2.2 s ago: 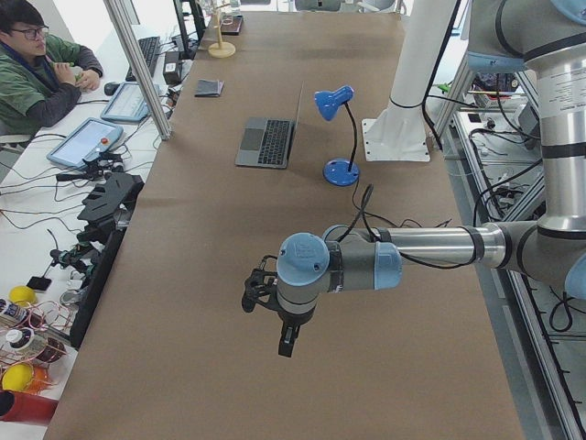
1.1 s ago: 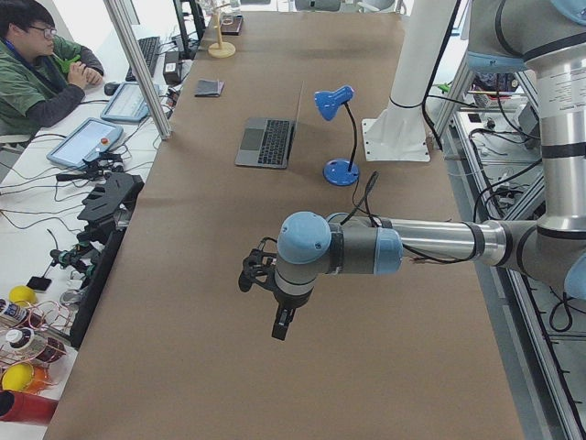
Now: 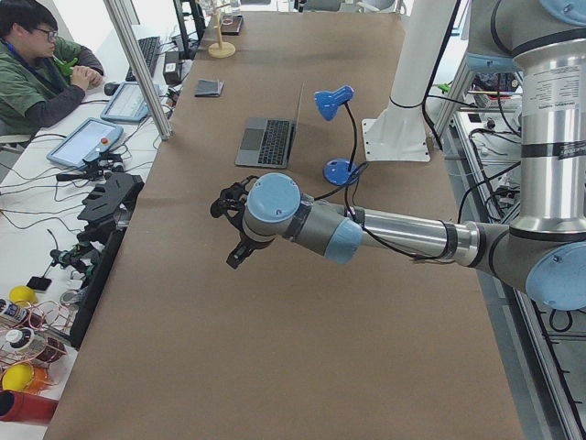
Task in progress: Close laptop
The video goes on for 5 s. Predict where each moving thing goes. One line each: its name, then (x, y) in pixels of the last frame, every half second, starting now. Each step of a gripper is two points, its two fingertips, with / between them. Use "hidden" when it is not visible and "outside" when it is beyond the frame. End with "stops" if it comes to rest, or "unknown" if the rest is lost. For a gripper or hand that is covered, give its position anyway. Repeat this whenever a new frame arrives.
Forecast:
robot's left gripper: (237, 264)/(260, 239) (254, 224)/(272, 199) (275, 195)/(289, 172) (293, 180)/(302, 161) (304, 157)/(305, 155) (310, 146)/(310, 146) (308, 133)/(308, 133) (306, 131)/(306, 131) (299, 131)/(299, 131) (289, 130)/(289, 130) (279, 129)/(279, 129)
robot's right gripper: (303, 14)/(298, 10) (302, 35)/(299, 32) (310, 58)/(309, 57) (323, 72)/(322, 72) (324, 81)/(324, 81) (323, 87)/(323, 87) (320, 90)/(320, 90) (314, 90)/(314, 90) (308, 90)/(308, 90) (301, 92)/(301, 92) (288, 93)/(288, 93)

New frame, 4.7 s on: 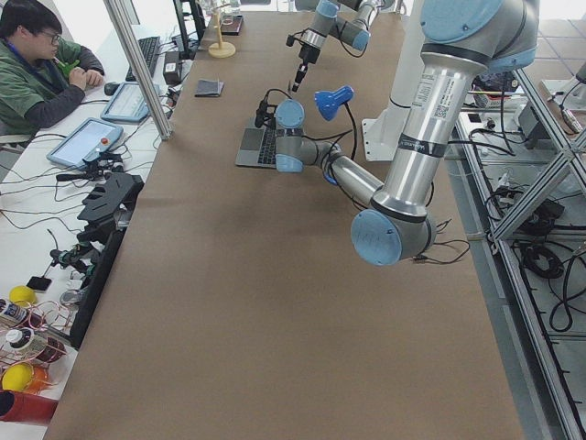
robot's left gripper: (286, 129)/(286, 129) (272, 131)/(272, 131) (253, 141)/(253, 141) (247, 153)/(247, 153) (248, 154)/(248, 154) (252, 147)/(252, 146) (248, 158)/(254, 142) (241, 192)/(253, 172) (233, 250)/(252, 226) (266, 309)/(280, 278) (286, 330)/(297, 297)
robot's right gripper: (296, 92)/(296, 92) (282, 95)/(282, 95) (268, 102)/(268, 102) (263, 109)/(263, 109) (264, 110)/(264, 110) (264, 108)/(264, 107) (267, 90)/(269, 86) (284, 59)/(286, 50) (299, 30)/(297, 20) (318, 16)/(316, 7) (322, 15)/(321, 7)

